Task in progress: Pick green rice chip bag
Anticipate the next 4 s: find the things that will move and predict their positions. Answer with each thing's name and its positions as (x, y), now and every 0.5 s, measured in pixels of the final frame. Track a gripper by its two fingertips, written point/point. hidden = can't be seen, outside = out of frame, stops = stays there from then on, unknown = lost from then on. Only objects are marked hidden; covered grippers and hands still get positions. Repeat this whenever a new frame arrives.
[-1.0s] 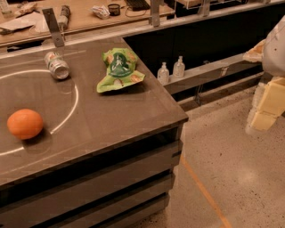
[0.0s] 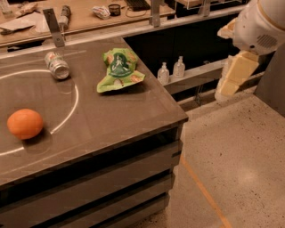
green rice chip bag: (120, 71) (120, 71) (120, 71) (120, 71) (120, 71) (119, 71) (118, 71) (119, 66) (126, 54)
robot gripper: (221, 98)/(222, 87) (184, 80)/(186, 71) (138, 73)/(141, 63) (123, 81)/(126, 70) (117, 91)/(120, 78) (116, 91)/(119, 79) (117, 90)/(118, 81) (124, 79)/(124, 76) (135, 66)/(135, 63)

